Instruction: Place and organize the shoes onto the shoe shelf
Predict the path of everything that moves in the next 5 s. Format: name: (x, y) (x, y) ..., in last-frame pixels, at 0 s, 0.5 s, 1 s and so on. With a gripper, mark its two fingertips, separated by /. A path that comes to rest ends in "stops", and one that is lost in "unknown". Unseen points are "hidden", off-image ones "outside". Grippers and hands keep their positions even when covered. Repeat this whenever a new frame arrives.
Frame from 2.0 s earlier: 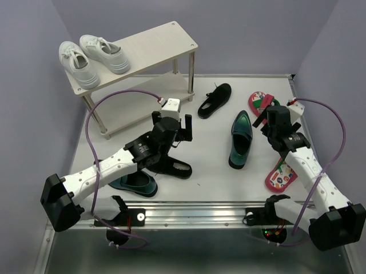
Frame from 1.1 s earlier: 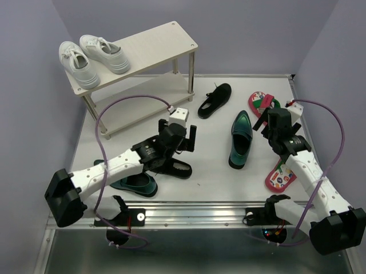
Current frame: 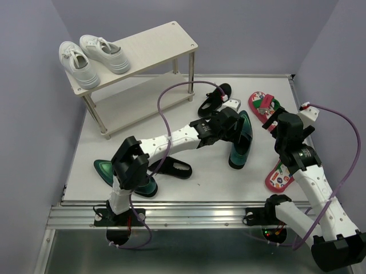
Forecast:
green loafer: (241, 140) (241, 140) (243, 142) (230, 140) (225, 118) (214, 90) (191, 45) (159, 30) (160, 27) (162, 25) (164, 25)
robot's left gripper: (222, 131)/(238, 136) (225, 142)/(237, 146) (231, 144)/(231, 144) (221, 139)/(221, 139) (215, 122)/(215, 122) (202, 91)/(202, 91) (180, 55)/(180, 55) (150, 34)/(150, 34) (155, 37)/(155, 37) (157, 33)/(157, 33) (156, 33)/(156, 33)

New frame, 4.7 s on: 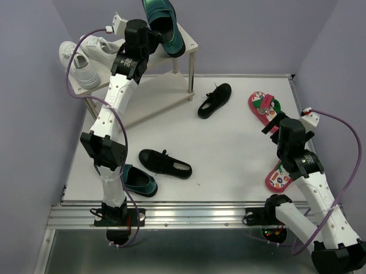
green loafer: (164, 25) (164, 26) (168, 27) (170, 31) (171, 35) (172, 37) (172, 37) (172, 37) (173, 36) stops
robot's left gripper: (157, 33)/(157, 33) (157, 34)/(157, 34) (163, 35)/(163, 35) (161, 37)/(161, 37) (160, 35)/(164, 26) (160, 35)/(168, 17) (149, 33)/(164, 19) (164, 63)/(184, 60) (176, 65)/(194, 64) (182, 64)/(201, 64) (184, 96)/(205, 99)

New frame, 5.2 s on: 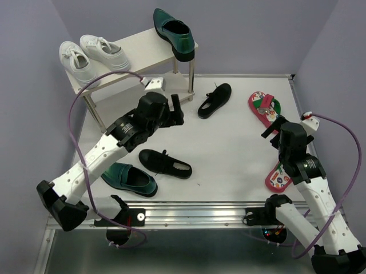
green loafer: (126, 178) (126, 178) (126, 178) (129, 171) (145, 140) (168, 120) (176, 102) (154, 71) (136, 38) (138, 31) (139, 31)
robot's left gripper: (163, 115)/(183, 114) (141, 165)/(154, 156) (140, 178)/(148, 170) (146, 174)/(146, 174) (167, 149)/(167, 149) (199, 148)/(199, 148) (194, 126)/(194, 126) (179, 95)/(179, 95) (164, 56)/(164, 56) (159, 51)/(159, 51) (160, 50)/(160, 50)

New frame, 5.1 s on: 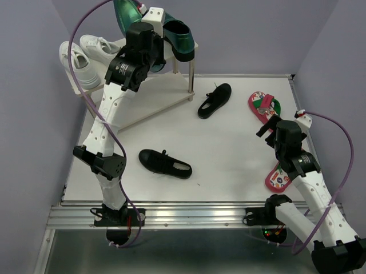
green loafer: (139, 31) (141, 36) (144, 41) stops
black lace-up shoe: (165, 164) (165, 164) (165, 164) (165, 164) (165, 164) (165, 164) (165, 164) (165, 164) (165, 163) (182, 154) (200, 154)
robot's left gripper: (160, 50)/(160, 50) (160, 49)/(162, 49) (147, 36)/(164, 37) (133, 28)/(153, 29) (140, 85)/(159, 86) (163, 152)/(178, 151) (168, 167)/(180, 163) (170, 172)/(180, 168) (172, 170)/(172, 170) (175, 158)/(175, 158) (195, 156)/(195, 156)

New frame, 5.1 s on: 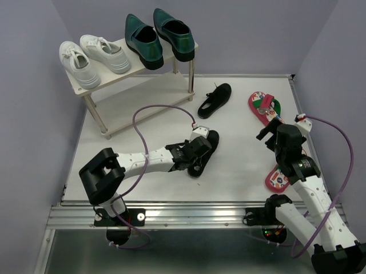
black lace-up shoe: (203, 154) (202, 155) (202, 155) (196, 152) (161, 130) (139, 124) (128, 115) (123, 110) stops
robot's left gripper: (195, 157)/(197, 157) (189, 158)/(205, 163) (191, 164)/(200, 166) (183, 159)/(183, 159) (155, 144)/(155, 144) (134, 139)/(134, 139) (124, 126)/(124, 126) (119, 122)/(119, 122) (115, 121)/(123, 116) (126, 122)/(136, 117) (124, 128)/(139, 122)

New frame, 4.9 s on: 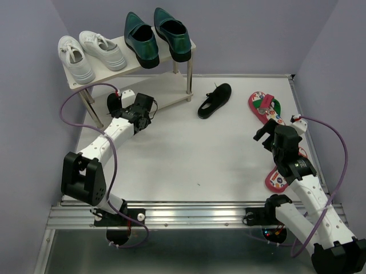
black lace-up shoe: (122, 112) (122, 112) (120, 111) (116, 108) stops
robot's left gripper: (124, 128)/(140, 122) (124, 127)/(135, 122) (124, 122)/(124, 122) (113, 116)/(114, 116) (113, 112)/(113, 111) (114, 110)/(115, 110) (114, 118)/(115, 118) (113, 123)/(123, 119) (109, 120)/(119, 114) (113, 122)/(120, 118) (116, 117)/(116, 117)

